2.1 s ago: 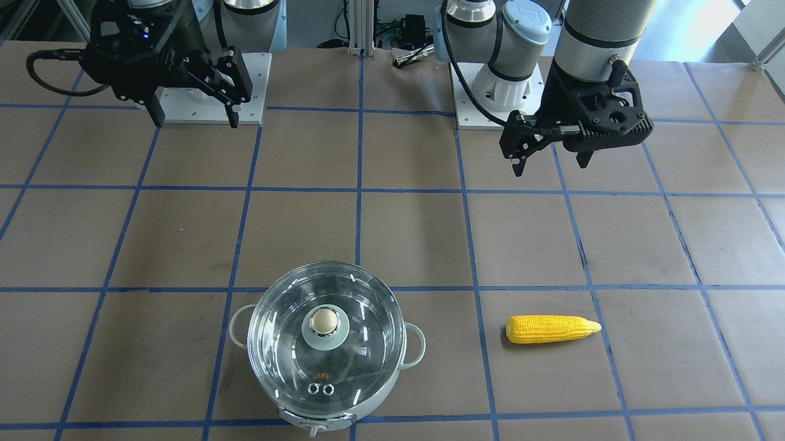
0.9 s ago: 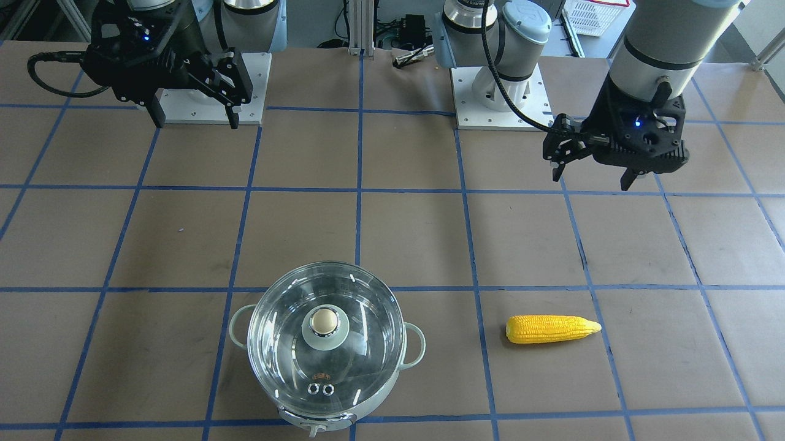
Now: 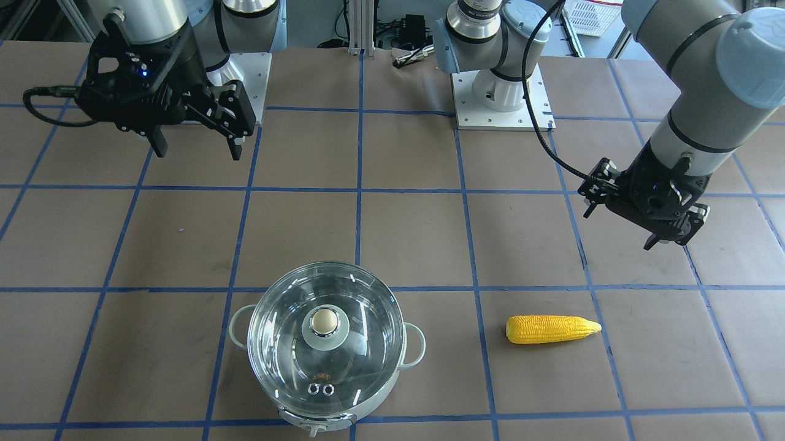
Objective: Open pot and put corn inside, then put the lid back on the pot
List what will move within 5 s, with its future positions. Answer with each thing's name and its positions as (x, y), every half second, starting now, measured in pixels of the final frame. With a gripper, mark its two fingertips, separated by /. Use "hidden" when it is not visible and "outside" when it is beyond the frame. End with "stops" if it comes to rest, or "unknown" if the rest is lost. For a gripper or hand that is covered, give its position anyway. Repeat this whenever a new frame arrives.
glass pot lid: (326, 337) (326, 337) (326, 337) (326, 337) (326, 337) (326, 337) (326, 337) (325, 337) (323, 337) (287, 284) (239, 208)
yellow corn cob: (552, 328) (552, 328) (552, 328) (552, 328) (552, 328) (552, 329) (553, 333) (556, 333) (560, 331) (548, 325) (507, 318)
robot's left gripper: (637, 254)/(584, 223) (608, 290)/(568, 250) (599, 312)/(571, 268) (594, 340)/(573, 294) (579, 355)/(565, 309) (569, 357)/(555, 311) (561, 357)/(548, 313) (556, 346)/(549, 325) (570, 344)/(560, 321) (568, 334)/(559, 317) (501, 328)/(490, 310)
robot's right gripper: (239, 184)/(170, 179) (302, 274)/(236, 269) (341, 309)/(281, 303) (346, 324)/(287, 322) (341, 327)/(293, 326) (338, 328)/(299, 327) (340, 328)/(301, 328) (340, 329)/(307, 329) (336, 324)/(304, 324) (305, 259)/(269, 261) (236, 162)/(197, 163)

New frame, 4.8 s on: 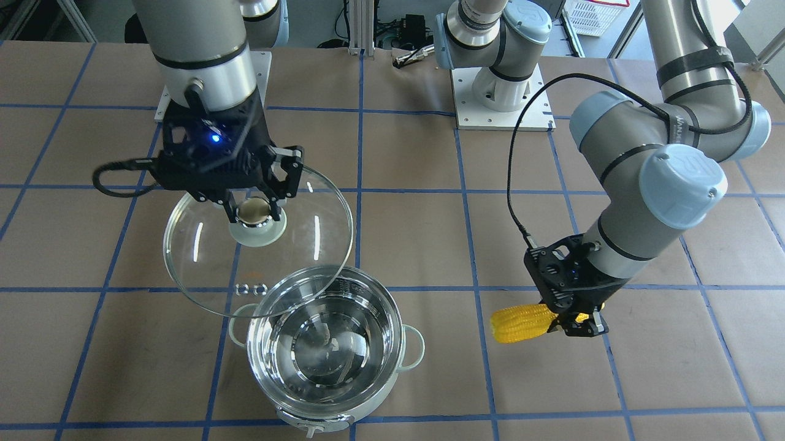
glass pot lid: (259, 240) (214, 170) (206, 165) (197, 159) (195, 158) (195, 159) (193, 164) (190, 170) (228, 226) (270, 288) (307, 326)
yellow corn cob: (537, 320) (470, 316) (406, 319) (342, 323) (329, 342) (328, 363) stops
robot's left gripper: (539, 328)/(529, 311) (448, 327)/(438, 310) (358, 329)/(353, 312) (332, 338)/(330, 321) (332, 341)/(329, 322) (339, 345)/(329, 301) (410, 318)/(380, 270) (523, 285)/(469, 247) (601, 223)/(538, 210) (605, 193)/(543, 189) (597, 185)/(539, 185)
robot's right gripper: (262, 202)/(223, 203) (227, 137)/(189, 139) (213, 136)/(175, 139) (211, 137)/(173, 140) (211, 137)/(174, 140) (211, 137)/(174, 140) (210, 139)/(172, 141) (206, 149)/(167, 152) (207, 192)/(166, 194) (269, 278)/(231, 279) (327, 318)/(294, 317)

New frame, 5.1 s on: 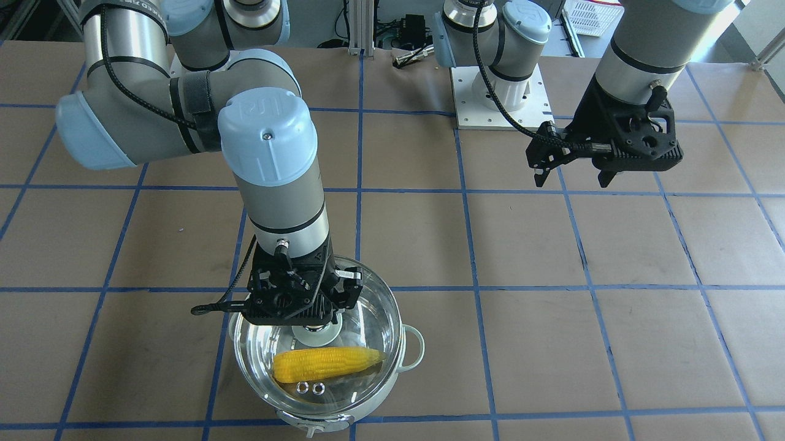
robot's left gripper: (597, 185)/(539, 185) (594, 183)/(536, 183) (591, 182)/(533, 182) (587, 180)/(530, 180) (586, 179)/(529, 179) (586, 179)/(528, 178) (584, 180)/(527, 179) stops
robot's right gripper: (332, 322)/(298, 322) (335, 327)/(302, 327) (334, 326)/(302, 326) (334, 325)/(303, 324) (334, 325)/(303, 323) (339, 323)/(308, 322) (341, 327)/(309, 326) (341, 328)/(309, 328) (340, 328)/(308, 327) (340, 327)/(306, 326) (346, 301)/(285, 300)

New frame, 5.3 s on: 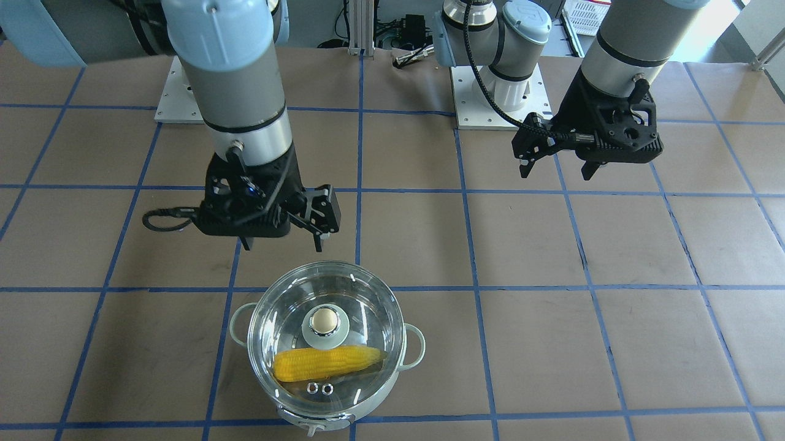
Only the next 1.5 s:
robot's right gripper: (319, 255)/(255, 253) (243, 144)/(177, 140) (237, 123)/(172, 119) (232, 125)/(166, 120)

